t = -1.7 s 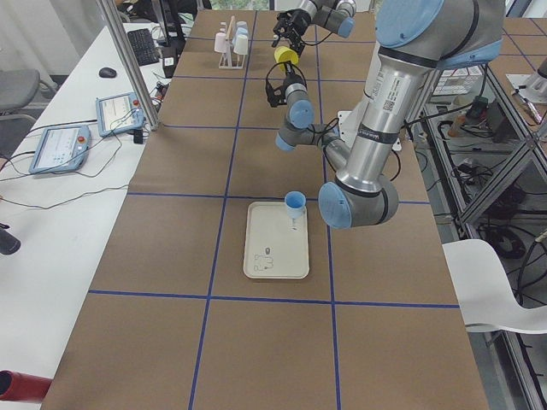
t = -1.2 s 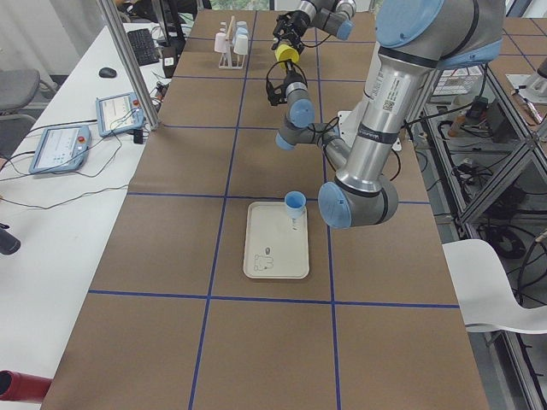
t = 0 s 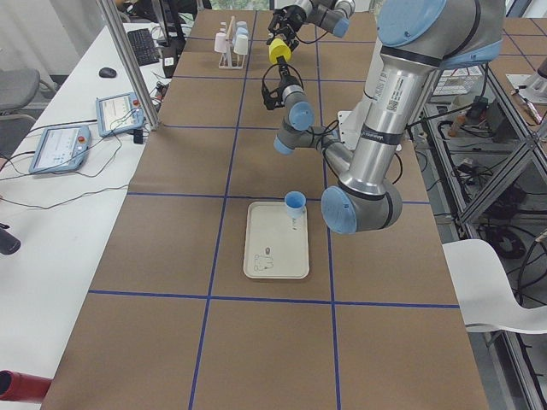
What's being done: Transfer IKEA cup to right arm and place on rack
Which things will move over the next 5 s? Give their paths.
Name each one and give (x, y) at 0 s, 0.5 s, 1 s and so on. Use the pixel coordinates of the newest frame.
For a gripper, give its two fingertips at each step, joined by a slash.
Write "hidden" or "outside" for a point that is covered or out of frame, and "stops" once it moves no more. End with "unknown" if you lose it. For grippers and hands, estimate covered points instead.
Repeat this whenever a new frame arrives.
yellow cup: (279, 51) (251, 42) (223, 33) (207, 16) (203, 15) (206, 18) (215, 20) (219, 22) (221, 25) (222, 27) (223, 29)
robot's left gripper: (284, 78)/(279, 58) (272, 93)/(268, 71) (266, 102)/(263, 79) (264, 114)/(266, 91) (261, 122)/(264, 100) (261, 122)/(262, 99) (260, 119)/(262, 96) stops
robot's right gripper: (268, 45)/(277, 57) (240, 38)/(248, 46) (215, 27)/(222, 27) (198, 10)/(204, 5) (194, 9)/(200, 2) (201, 15)/(207, 9) (209, 15)/(215, 10) (212, 17)/(218, 12) (215, 21)/(220, 15) (217, 23)/(222, 17) (217, 26)/(222, 20)

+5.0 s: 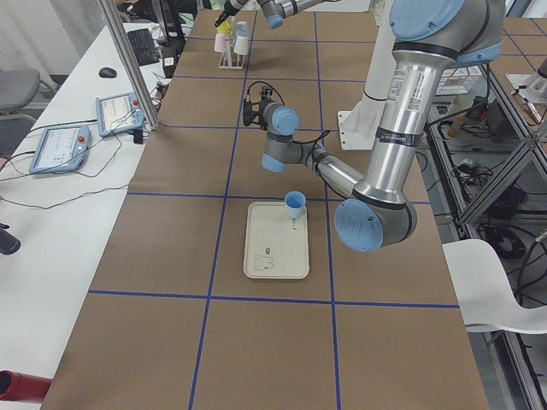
light blue cup: (295, 204) (295, 204) (295, 204) (295, 204) (295, 204) (295, 204) (295, 204) (295, 204) (295, 202) (286, 186) (268, 159)
robot's left gripper: (261, 117)/(261, 94) (258, 118)/(259, 95) (236, 127)/(238, 103) (223, 156)/(228, 133) (224, 187)/(230, 165) (255, 206)/(259, 184) (287, 216)/(289, 194) (296, 217)/(297, 198) (298, 212)/(298, 209) (298, 198)/(298, 198) (278, 173)/(278, 172)
robot's right gripper: (217, 26)/(222, 20) (214, 28)/(221, 20) (211, 26)/(218, 18) (220, 29)/(226, 22) (229, 37)/(232, 30) (232, 43)/(236, 37) (234, 45)/(238, 39) (234, 45)/(238, 39) (235, 45)/(238, 39) (236, 45)/(239, 39) (237, 47)/(242, 43)

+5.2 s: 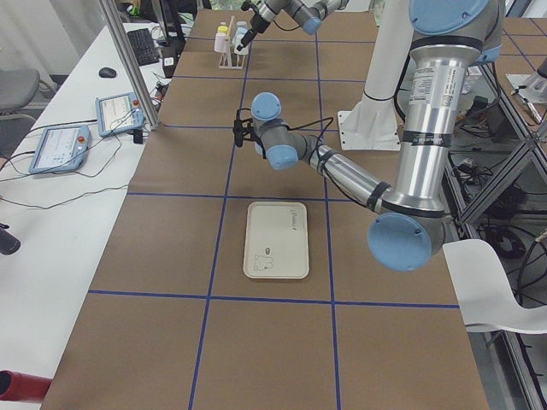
light blue cup: (260, 146) (251, 118) (243, 90) (235, 65) (241, 65) (246, 66) (251, 64) (257, 61) (260, 59) stops
robot's left gripper: (264, 148)/(264, 147) (244, 111)/(244, 110) (235, 88)/(235, 87) (238, 76)/(238, 75) (240, 75)/(240, 75) (248, 77)/(247, 76) (258, 72)/(258, 71) (261, 69)/(261, 69) (262, 68)/(262, 68) stops
robot's right gripper: (239, 51)/(244, 47) (242, 52)/(249, 54) (243, 47)/(255, 57) (244, 48)/(258, 61) (244, 45)/(259, 60) (248, 47)/(263, 61) stops

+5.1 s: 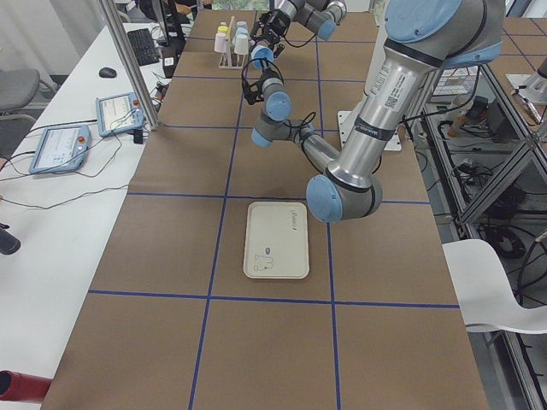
light blue cup: (262, 56) (262, 53) (249, 51) (232, 40) (213, 16) (204, 6) (202, 6) (207, 8) (212, 11) (216, 14) (220, 17)
robot's left gripper: (265, 65)/(265, 64) (267, 68)/(264, 59) (258, 82)/(251, 60) (245, 91)/(240, 69) (239, 99)/(235, 76) (238, 101)/(234, 78) (238, 102)/(234, 80) stops
robot's right gripper: (250, 51)/(264, 63) (251, 51)/(262, 61) (239, 44)/(249, 55) (220, 33)/(229, 37) (204, 9)/(212, 8) outside (194, 2)/outside (202, 7)/(208, 1) (206, 7)/(212, 1) (212, 10)/(218, 4) (216, 13)/(222, 7)

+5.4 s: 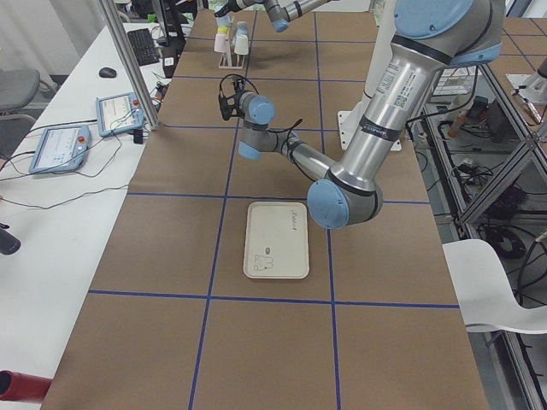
robot's left gripper: (238, 106)/(234, 83) (238, 106)/(234, 83) (238, 106)/(234, 83) (235, 107)/(231, 85) (207, 138)/(209, 114) (172, 195)/(183, 173) (162, 252)/(178, 229) (177, 275)/(190, 246) (189, 257)/(200, 228) (207, 263)/(216, 233) (214, 268)/(222, 237)
robot's right gripper: (216, 15)/(222, 10) (217, 17)/(223, 11) (218, 19)/(224, 12) (216, 20)/(224, 11) (215, 19)/(220, 10) (224, 5)/outside outside outside (252, 3)/outside stops

